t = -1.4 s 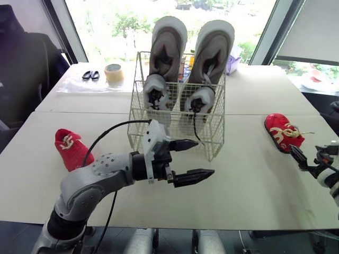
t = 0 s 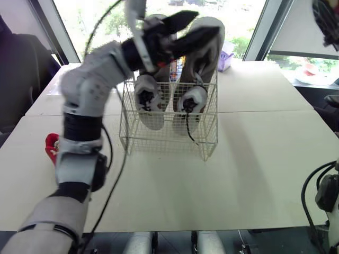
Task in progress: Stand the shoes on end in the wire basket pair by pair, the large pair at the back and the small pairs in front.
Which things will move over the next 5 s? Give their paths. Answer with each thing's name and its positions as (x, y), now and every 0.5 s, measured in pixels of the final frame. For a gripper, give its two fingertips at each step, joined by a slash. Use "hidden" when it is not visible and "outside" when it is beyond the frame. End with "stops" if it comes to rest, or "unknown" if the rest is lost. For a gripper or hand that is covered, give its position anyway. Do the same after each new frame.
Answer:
small red shoe with cream laces: hidden hidden (183, 47) (178, 59) (158, 28) (156, 8) (171, 17) (187, 27) (200, 67) (205, 109) (197, 120)
left gripper: (220, 28)/(199, 13) (191, 36)/(173, 28) (162, 43)/(147, 42) (155, 58)/(142, 60) (151, 26)/(143, 29) (151, 15)/(145, 16) (159, 41)/(151, 37) (168, 67)/(157, 59) (165, 104)/(153, 92) (158, 134)/(147, 119) (156, 144)/(146, 128)
right gripper: (315, 0)/(322, 0) (264, 32)/(271, 17) (214, 64)/(219, 33) (187, 87)/(194, 49) (206, 46)/(211, 33) (222, 11)/(223, 16) (221, 7)/(219, 13) (221, 3)/(216, 10) (217, 49)/(215, 47) (212, 105)/(214, 90) (204, 123)/(209, 102)

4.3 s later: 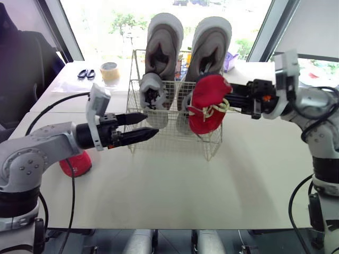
small red shoe with cream laces: (208, 104) (200, 115) (189, 126) (181, 128) (181, 128) (181, 128) (181, 128) (181, 128) (181, 128) (182, 128) (185, 128)
small red shoe with cream laces: (70, 154) (70, 154) (70, 154) (70, 154) (70, 154) (70, 154) (70, 154) (75, 142) (98, 89) (122, 82) (142, 99)
left gripper: (159, 130)/(148, 116) (157, 140)/(146, 124) (153, 147)/(144, 131) (150, 145)/(141, 129) (103, 109)/(96, 102) (67, 111)/(62, 110) (62, 145)/(58, 143) (73, 138)/(70, 134) (91, 90)/(87, 84) (115, 85)/(111, 79) (137, 100)/(133, 95)
right gripper: (215, 98)/(216, 85) (207, 116)/(211, 97) (204, 128)/(209, 104) (198, 130)/(204, 101) (199, 134)/(199, 99) (210, 141)/(201, 104) (217, 152)/(201, 114) (211, 152)/(200, 117) (206, 137)/(201, 107) (204, 128)/(202, 102) (206, 144)/(201, 115)

